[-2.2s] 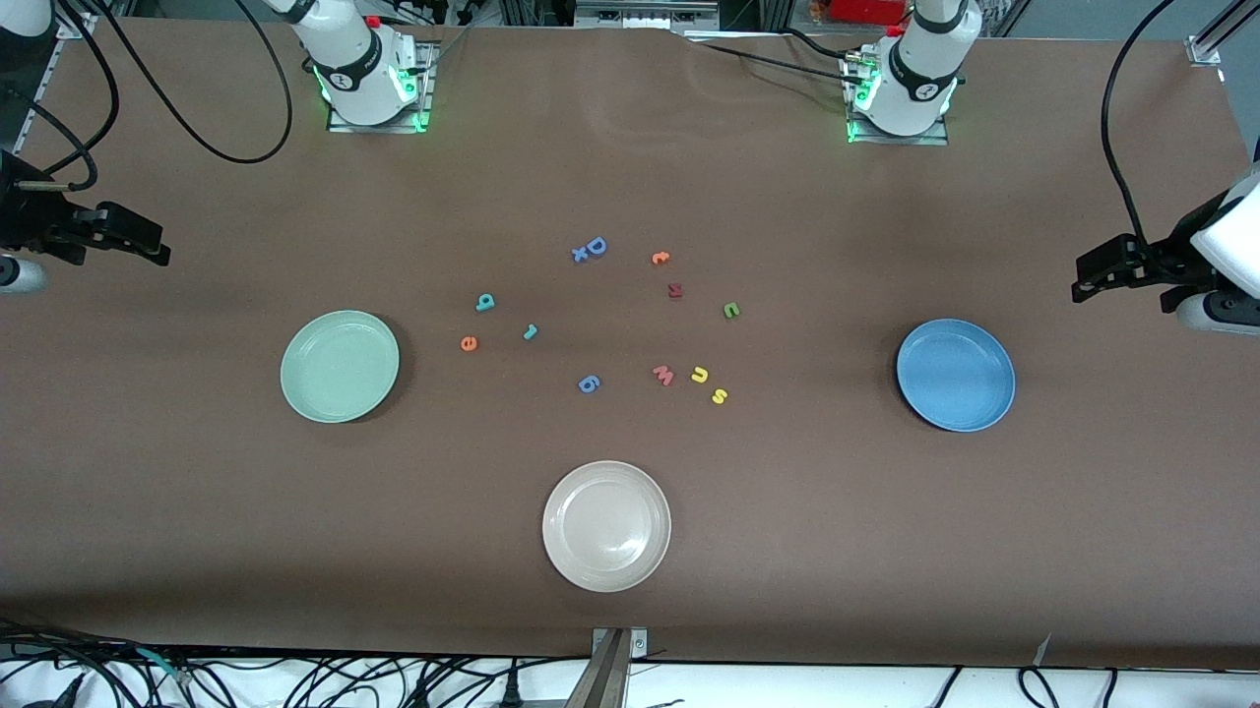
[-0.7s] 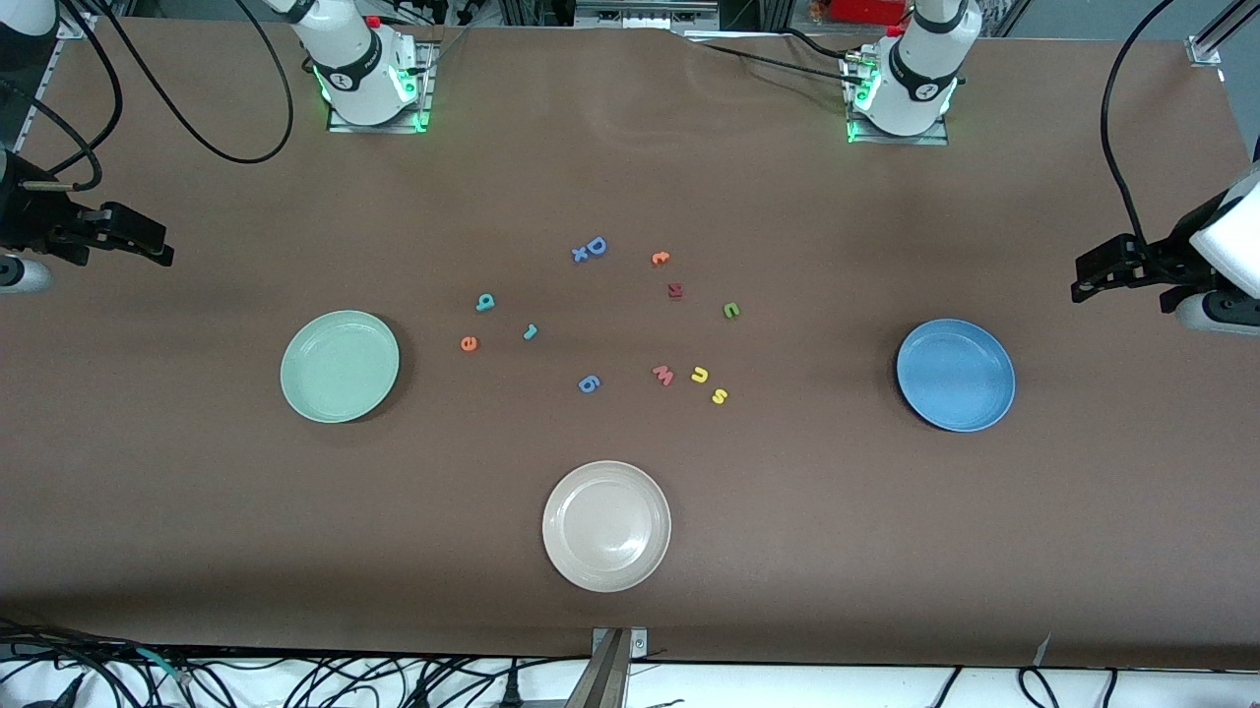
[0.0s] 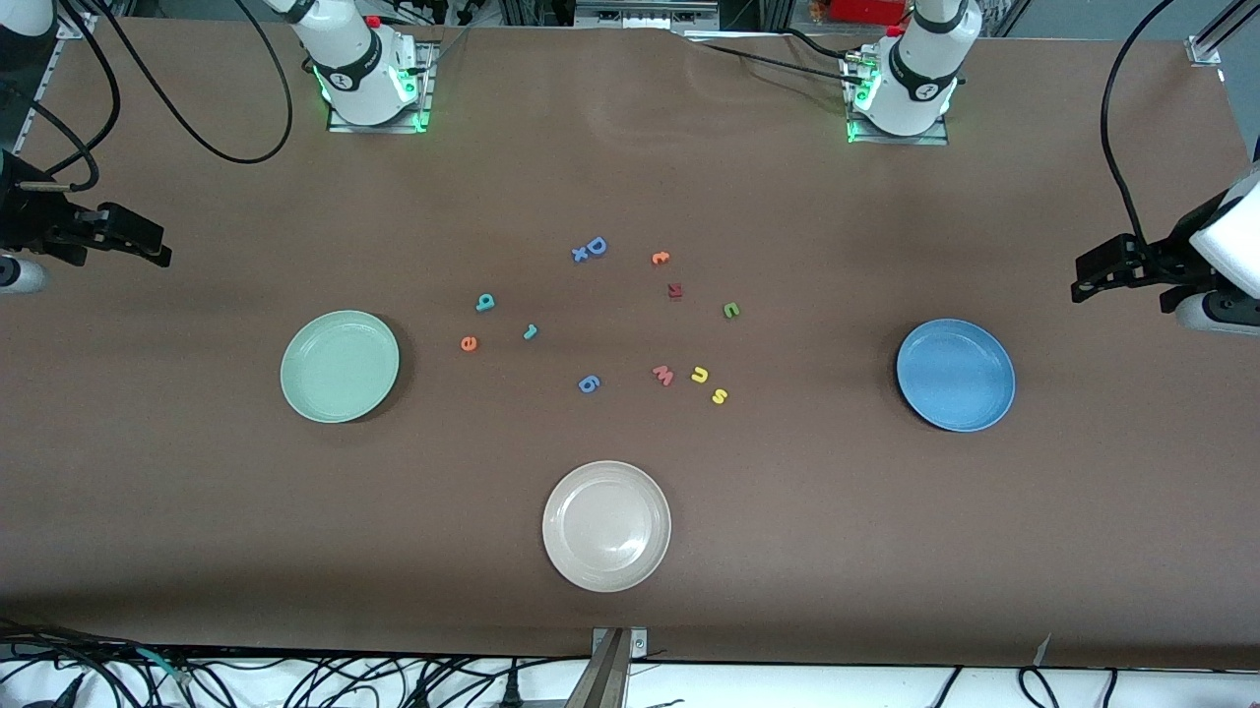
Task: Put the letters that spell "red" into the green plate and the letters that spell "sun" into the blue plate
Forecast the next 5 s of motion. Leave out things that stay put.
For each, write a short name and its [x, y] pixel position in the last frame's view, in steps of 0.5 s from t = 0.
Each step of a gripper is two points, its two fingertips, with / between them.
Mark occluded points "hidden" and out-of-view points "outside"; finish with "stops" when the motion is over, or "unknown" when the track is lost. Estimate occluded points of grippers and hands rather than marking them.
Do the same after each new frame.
robot's left gripper: [1076, 293]/[1159, 303] [1077, 295]/[1160, 304] [1076, 296]/[1159, 305] [1077, 296]/[1159, 305] [1076, 296]/[1159, 306] [1076, 296]/[1159, 306] [1075, 297]/[1158, 306] [1075, 297]/[1158, 306] [1070, 302]/[1152, 311] [1053, 329]/[1130, 337] [1022, 339]/[1096, 347]
robot's right gripper: [89, 259]/[166, 260] [89, 259]/[166, 260] [89, 259]/[167, 259] [90, 259]/[167, 260] [90, 259]/[167, 260] [90, 259]/[167, 260] [91, 259]/[168, 260] [102, 255]/[179, 255] [119, 264]/[194, 263] [156, 293]/[226, 293] [291, 332]/[352, 342]

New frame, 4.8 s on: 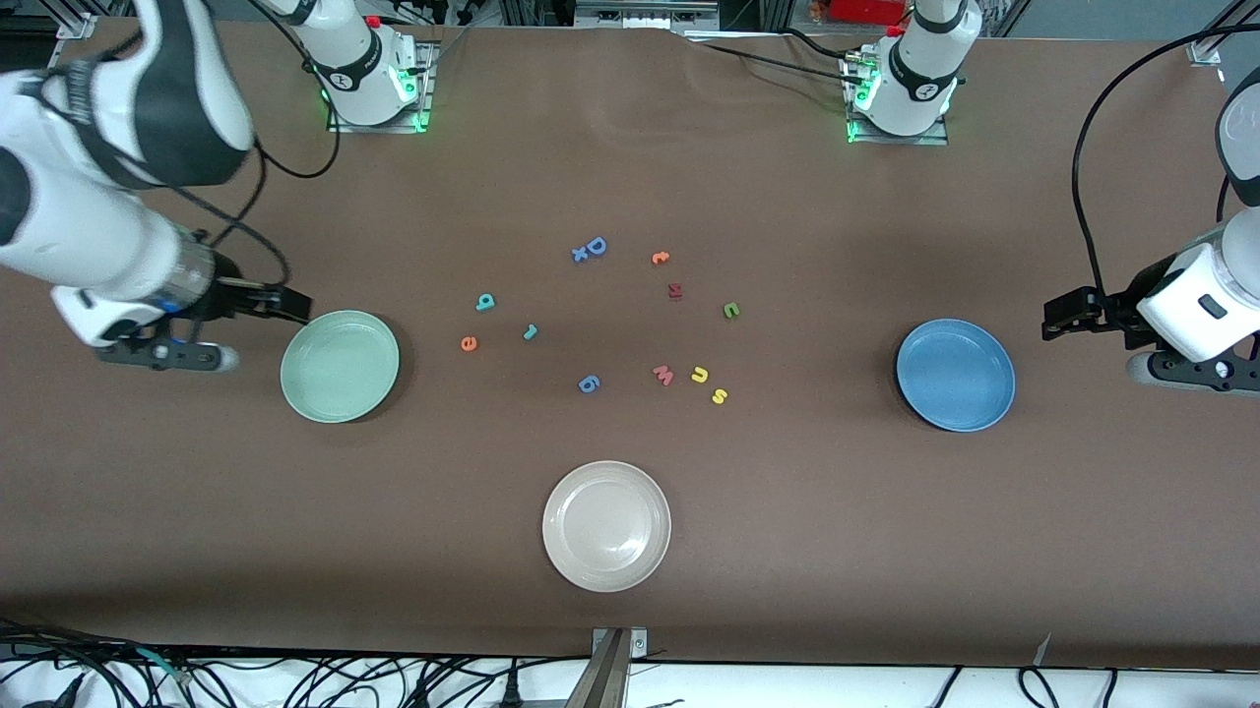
robot's left gripper: [1047, 331]/[1124, 340] [931, 356]/[995, 367] [768, 384]/[825, 383] [732, 398]/[783, 382] [711, 407]/[756, 386] [699, 402]/[741, 382] [698, 401]/[724, 388] [700, 401]/[722, 390] stops
robot's right gripper: [236, 312]/[303, 319] [362, 328]/[415, 344] [413, 338]/[461, 354] [440, 347]/[485, 362] [439, 339]/[482, 354] [447, 342]/[476, 352] [454, 341]/[473, 348] [459, 341]/[473, 345] [440, 342]/[455, 347] [355, 357]/[371, 360] [342, 352]/[358, 355]

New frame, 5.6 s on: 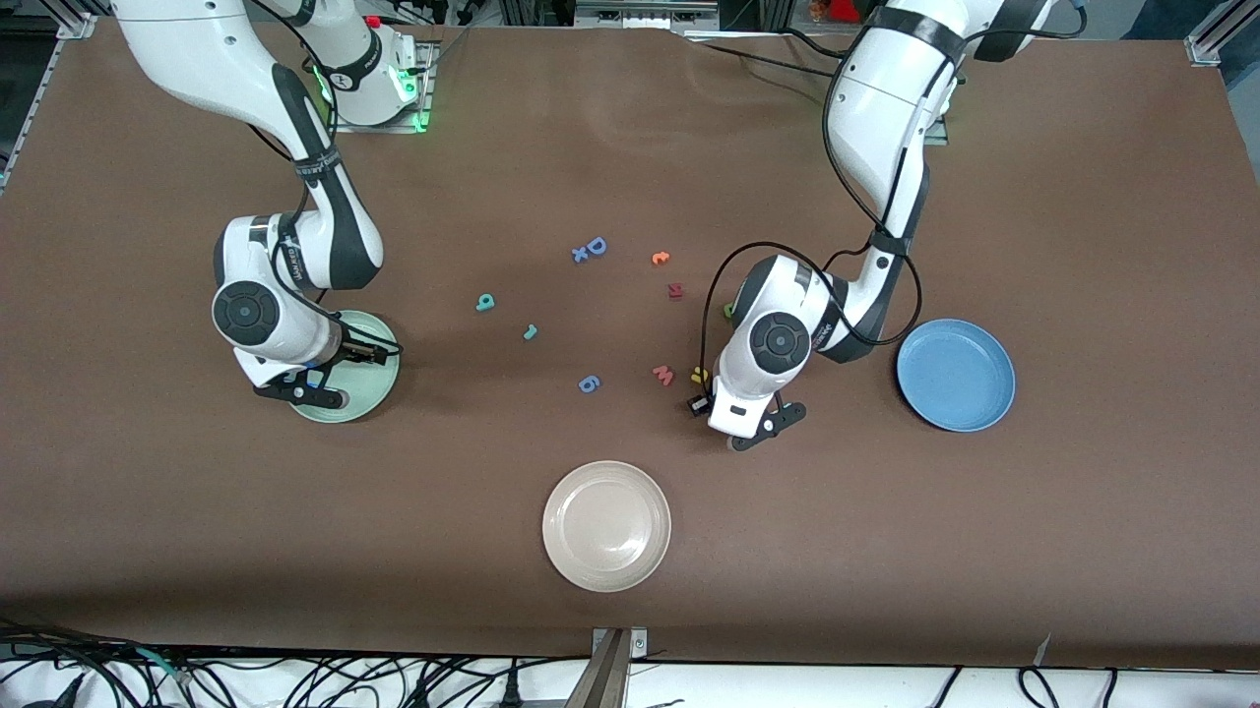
robot's left gripper: [707, 405]/[725, 395] [707, 406]/[725, 396] [711, 404]/[724, 395] [710, 403]/[723, 395] [745, 415]/[758, 407] [853, 428]/[869, 423] [933, 417]/[950, 416] [961, 398]/[986, 399] [874, 405]/[930, 405] [760, 405]/[809, 387] [716, 411]/[752, 378]
robot's right gripper: [330, 349]/[374, 358] [413, 329]/[459, 350] [498, 323]/[536, 351] [514, 323]/[545, 345] [527, 334]/[533, 338] [515, 337]/[521, 342] [409, 356]/[418, 360] [341, 356]/[349, 357] [322, 361]/[330, 361] [314, 362]/[329, 362] [317, 352]/[367, 357]

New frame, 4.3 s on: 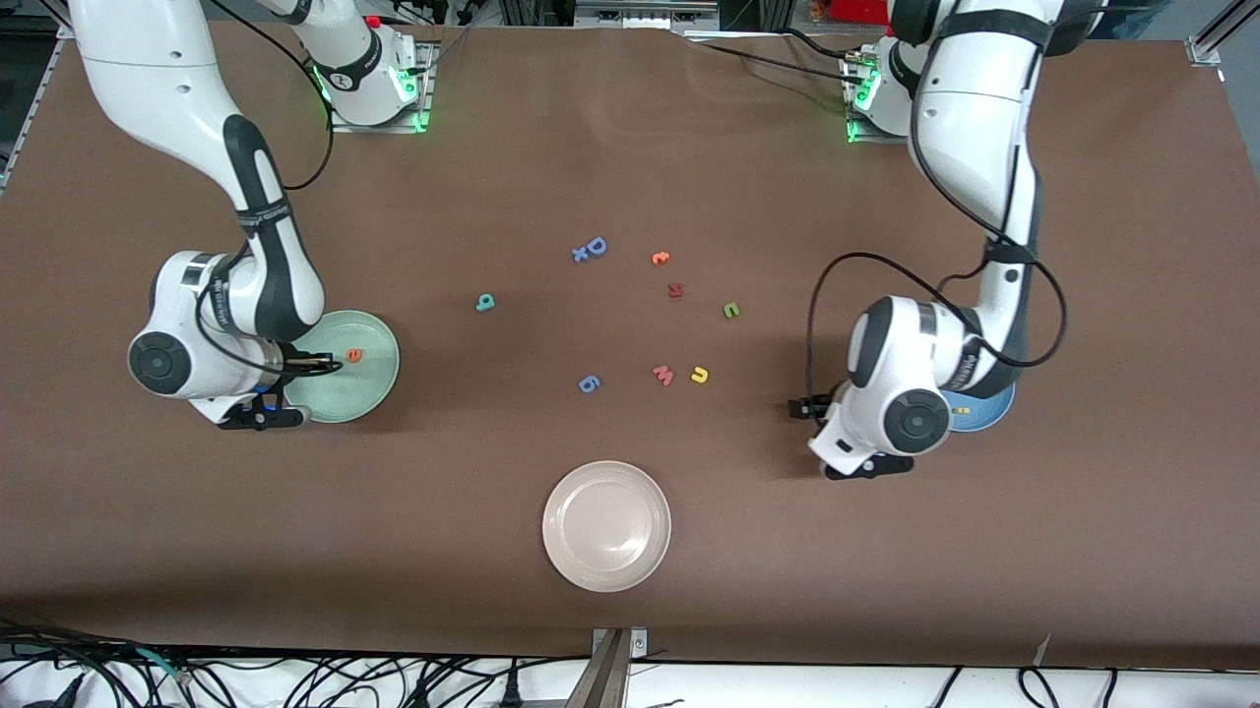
robot's left gripper: [800, 403]/[853, 396] [736, 414]/[779, 386] [696, 394]/[725, 357] [693, 380]/[717, 341] [693, 383]/[716, 344] [694, 384]/[715, 346] [692, 386]/[713, 354] [690, 385]/[712, 356] stops
robot's right gripper: [313, 363]/[321, 363] [313, 364]/[347, 363] [348, 338]/[399, 350] [408, 308]/[451, 335] [456, 284]/[493, 310] [455, 290]/[489, 315] [465, 286]/[498, 309] [478, 295]/[493, 306] [477, 300]/[489, 308] [421, 311]/[435, 319] [351, 340]/[366, 346]

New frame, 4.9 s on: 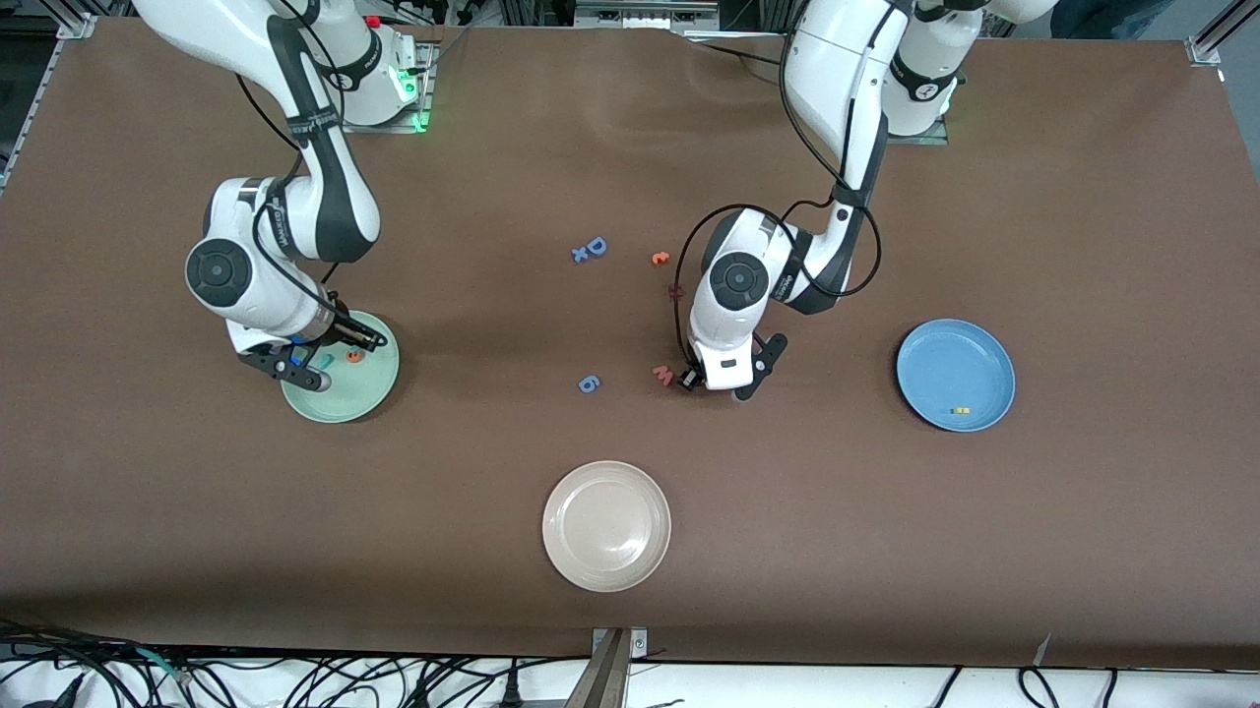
robot's left gripper: [693, 381]/[707, 363] [696, 380]/[704, 368] [716, 393]/[724, 382] [787, 403]/[798, 393] [881, 397]/[896, 391] [947, 396]/[970, 391] [926, 403]/[982, 390] [847, 399]/[901, 378] [768, 375]/[819, 355] [724, 329]/[768, 310] [720, 315]/[762, 295]
robot's right gripper: [354, 336]/[369, 342] [340, 374]/[355, 380] [323, 380]/[363, 395] [310, 354]/[362, 372] [287, 319]/[347, 328] [167, 267]/[236, 270] [141, 249]/[213, 253] [141, 224]/[213, 228] [117, 231]/[189, 234] [124, 238]/[196, 241] [136, 245]/[209, 245]

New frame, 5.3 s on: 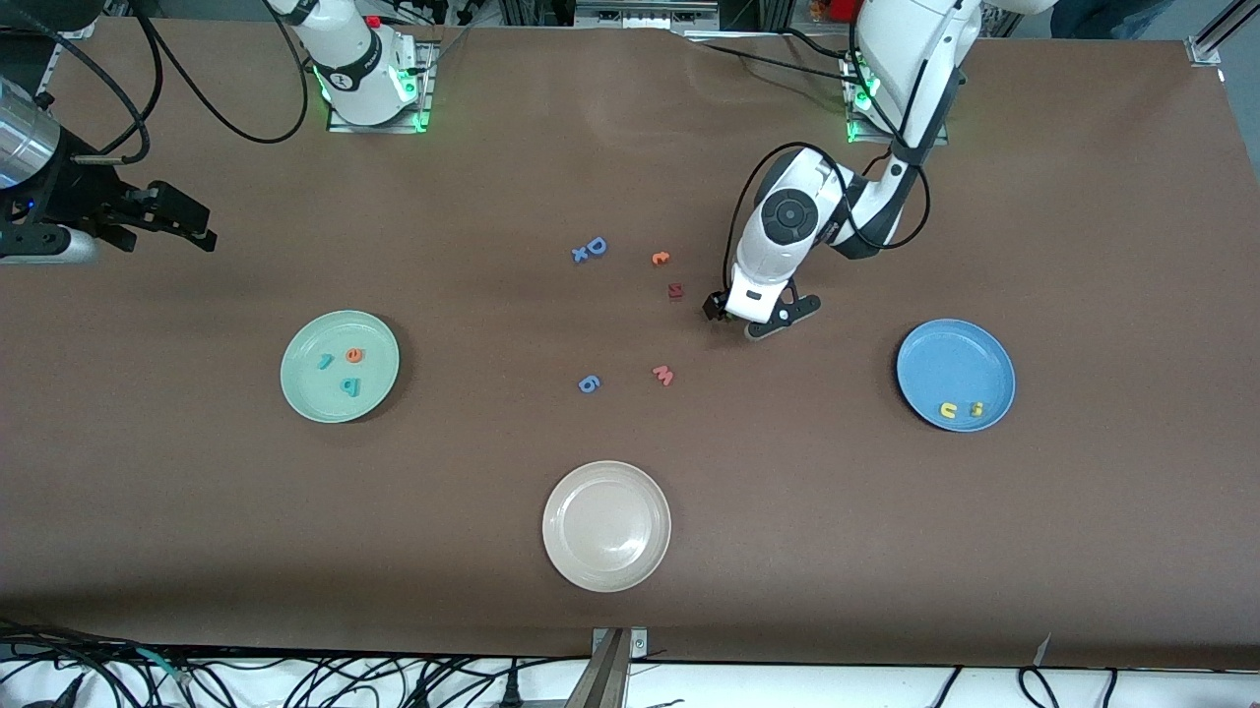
robot's left gripper: [719, 315]/[761, 295] [726, 317]/[744, 308] [726, 319]/[738, 313] [759, 325]/[771, 320] [869, 351]/[884, 348] [942, 359]/[959, 359] [958, 372]/[1012, 373] [1006, 301]/[1072, 302] [1050, 236]/[1129, 241] [1055, 244]/[1135, 248] [1071, 253]/[1151, 255]

